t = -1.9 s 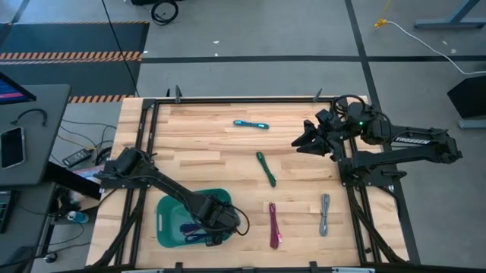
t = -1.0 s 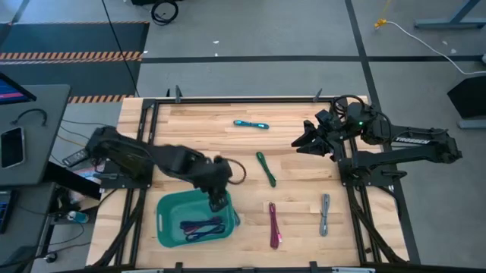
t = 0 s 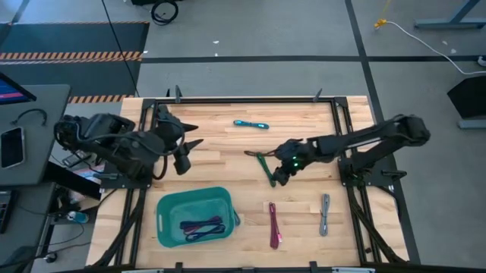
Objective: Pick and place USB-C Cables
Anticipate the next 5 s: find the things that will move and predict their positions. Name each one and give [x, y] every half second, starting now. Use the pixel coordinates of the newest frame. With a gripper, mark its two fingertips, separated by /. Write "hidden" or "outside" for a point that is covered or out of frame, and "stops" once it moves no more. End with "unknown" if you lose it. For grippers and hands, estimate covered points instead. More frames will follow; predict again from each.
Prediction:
green cable bundle: [266, 169] [266, 169] [266, 169] [266, 169] hidden hidden hidden [262, 165] [238, 158] [229, 165] [231, 183]
robot's right gripper: [271, 179]/[274, 175] [268, 181]/[273, 178] [268, 178]/[272, 175] [251, 173]/[253, 169] [265, 170]/[268, 164] [267, 173]/[273, 166] [269, 182]/[275, 174] [273, 178]/[274, 177] [252, 165]/[253, 164] [239, 182]/[239, 180] [245, 188]/[244, 186]

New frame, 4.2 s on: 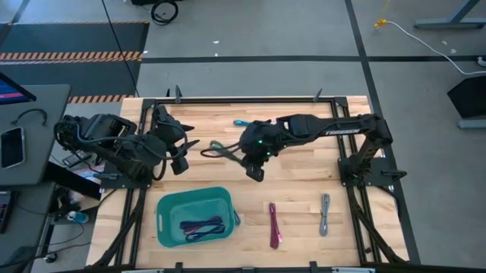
green cable bundle: [229, 155] [230, 172] [232, 170] [239, 147] [240, 143] [240, 141] [239, 139] [239, 138] [226, 147] [210, 170] [202, 188]
robot's left gripper: [194, 128]/[199, 140] [194, 128]/[200, 140] [214, 135]/[217, 147] [225, 132]/[227, 146] [236, 140]/[237, 158] [242, 132]/[243, 151] [242, 125]/[243, 135] [242, 133]/[242, 135] [233, 143]/[233, 144] [219, 171]/[219, 173] [213, 195]/[214, 196]
robot's right gripper: [242, 166]/[242, 164] [240, 195]/[240, 194] [243, 172]/[242, 170] [252, 150]/[252, 147] [251, 150]/[251, 147] [250, 148]/[250, 146] [250, 148]/[250, 146] [246, 150]/[246, 142] [263, 121]/[268, 105] [290, 98]/[296, 84] [293, 104]/[299, 91]

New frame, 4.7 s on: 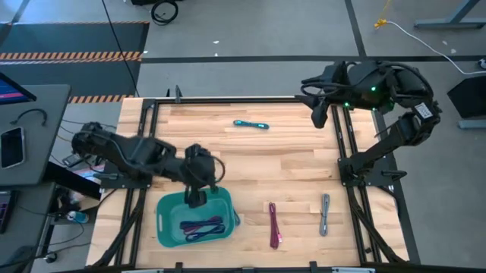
green cable bundle: [205, 182] [200, 192] [195, 203] [190, 213] [200, 209] [205, 208] [202, 211] [199, 214] [197, 215] [201, 213] [205, 214]
robot's left gripper: [215, 180]/[215, 181] [211, 199]/[211, 200] [196, 202]/[197, 203] [197, 209]/[198, 210] [208, 205]/[208, 206] [226, 203]/[226, 205] [205, 207]/[205, 208] [191, 209]/[191, 210] [196, 211]/[196, 212] [200, 211]/[200, 212] [206, 214]/[205, 215]
robot's right gripper: [295, 98]/[301, 84] [289, 109]/[294, 95] [285, 112]/[290, 97] stops

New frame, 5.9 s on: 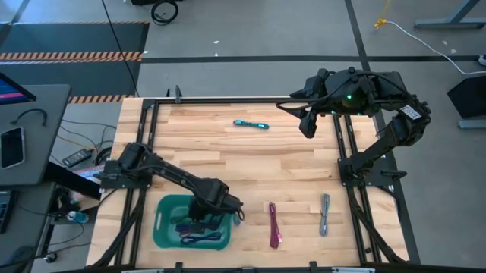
green plastic basket: [192, 222] [192, 224] [196, 216] [196, 206] stops
green cable bundle: [191, 218] [194, 221] [205, 205] [203, 190] [212, 200] [203, 209] [194, 215] [195, 214] [197, 214] stops
navy cable bundle: [196, 227] [196, 227] [199, 218] [200, 205] [198, 204] stops
maroon cable bundle: [198, 231] [198, 231] [201, 221] [202, 209] stops
navy cable bundle: [201, 239] [201, 240] [206, 232] [209, 221] stops
robot's left gripper: [191, 216]/[191, 217] [198, 221]/[198, 222] [207, 203]/[206, 204] [207, 187]/[208, 188] [210, 194]/[210, 195] [190, 212]/[190, 213] [196, 215]/[196, 216] [194, 212]/[195, 213] [200, 215]/[200, 216] [200, 214]/[200, 215] [205, 211]/[205, 215]

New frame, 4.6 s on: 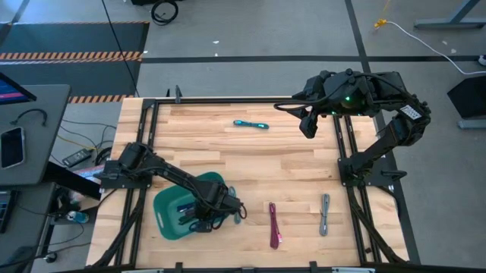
green plastic basket: [193, 206] [193, 206] [194, 206] [194, 206] [193, 206] [193, 206] [192, 204] [194, 196] [210, 184] [226, 172] [237, 163]
green cable bundle: [198, 215] [200, 216] [200, 216] [200, 216] [200, 216] [200, 216] [199, 214] [194, 206] [208, 197] [222, 188] [234, 180]
navy cable bundle: [197, 202] [197, 202] [197, 202] [197, 202] [197, 202] [197, 202] [196, 201] [197, 191] [209, 184] [222, 178] [231, 170]
maroon cable bundle: [202, 209] [203, 209] [203, 209] [203, 209] [203, 209] [203, 209] [201, 207] [200, 197] [212, 190] [224, 183] [233, 175]
navy cable bundle: [207, 220] [207, 220] [207, 220] [207, 220] [207, 220] [207, 218] [206, 217] [202, 210] [216, 201] [229, 191] [240, 183]
robot's left gripper: [201, 214]/[201, 215] [206, 210]/[206, 215] [206, 208]/[206, 212] [216, 182]/[217, 187] [211, 169]/[212, 176] [195, 167]/[197, 179] [199, 177]/[199, 179] [210, 164]/[210, 164] [229, 134]/[229, 134] [244, 144]/[244, 144] [249, 144]/[249, 144]

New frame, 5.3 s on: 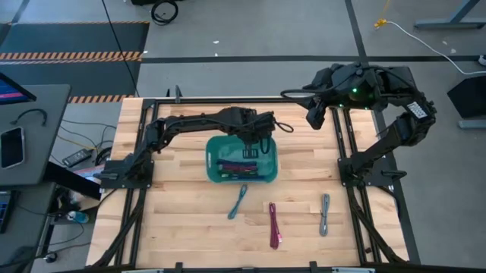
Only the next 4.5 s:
green cable bundle: [239, 173] [236, 184] stops
navy cable bundle: [237, 163] [234, 174] stops
maroon cable bundle: [238, 168] [236, 179] stops
robot's left gripper: [255, 136]/[255, 136] [251, 145]/[251, 145] [255, 153]/[255, 153] [252, 142]/[252, 143] [253, 144]/[253, 144] [255, 146]/[255, 146] [255, 144]/[255, 146] [254, 141]/[254, 146] [254, 131]/[255, 136] [221, 115]/[223, 121]

